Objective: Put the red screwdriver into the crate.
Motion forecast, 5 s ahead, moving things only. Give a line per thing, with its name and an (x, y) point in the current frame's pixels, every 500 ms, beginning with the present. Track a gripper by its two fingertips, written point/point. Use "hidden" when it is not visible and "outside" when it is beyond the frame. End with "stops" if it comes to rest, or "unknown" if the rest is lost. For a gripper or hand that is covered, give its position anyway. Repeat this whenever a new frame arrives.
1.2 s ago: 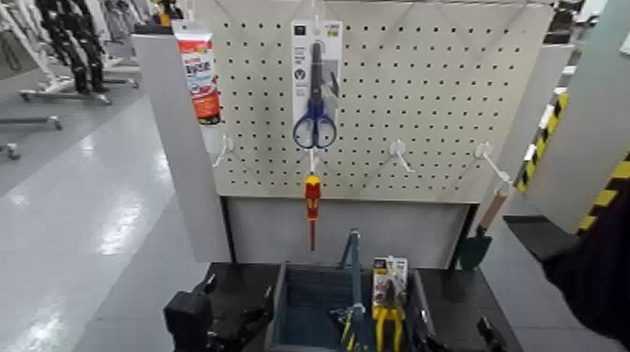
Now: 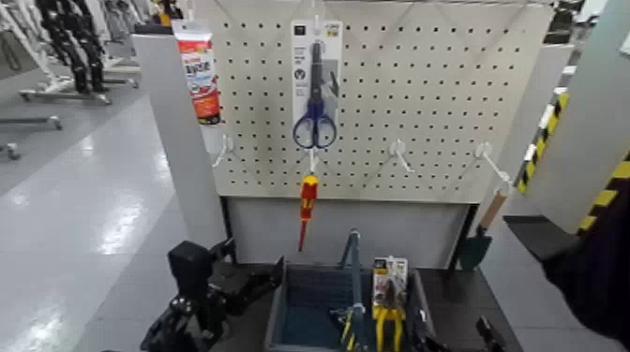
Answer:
red screwdriver: (307, 209) (310, 210) (313, 210) (311, 210) (309, 210) (310, 210) (313, 209) (315, 209) (311, 216) (309, 232) (312, 254)
robot's left gripper: (234, 246)/(282, 263) (254, 221)/(297, 241) (273, 208)/(312, 231) (290, 196)/(323, 223) (302, 191)/(333, 217) (317, 192)/(334, 205) (324, 197)/(329, 201) (325, 193)/(330, 196) (319, 197)/(325, 201) (319, 215)/(324, 218) (318, 238)/(324, 241)

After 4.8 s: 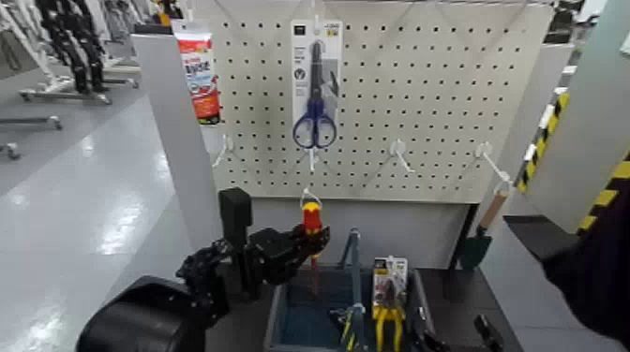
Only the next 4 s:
red screwdriver: (313, 245) (310, 268) (322, 288) (322, 298) (335, 313) (351, 330) (336, 333) stops
robot's left gripper: (321, 228)/(327, 231) (318, 254)/(323, 256) (329, 272)/(334, 274) (329, 277)/(338, 279) (302, 270)/(333, 276) (286, 247)/(325, 258) (254, 239)/(299, 253) (216, 260)/(266, 272) (202, 279)/(256, 288)

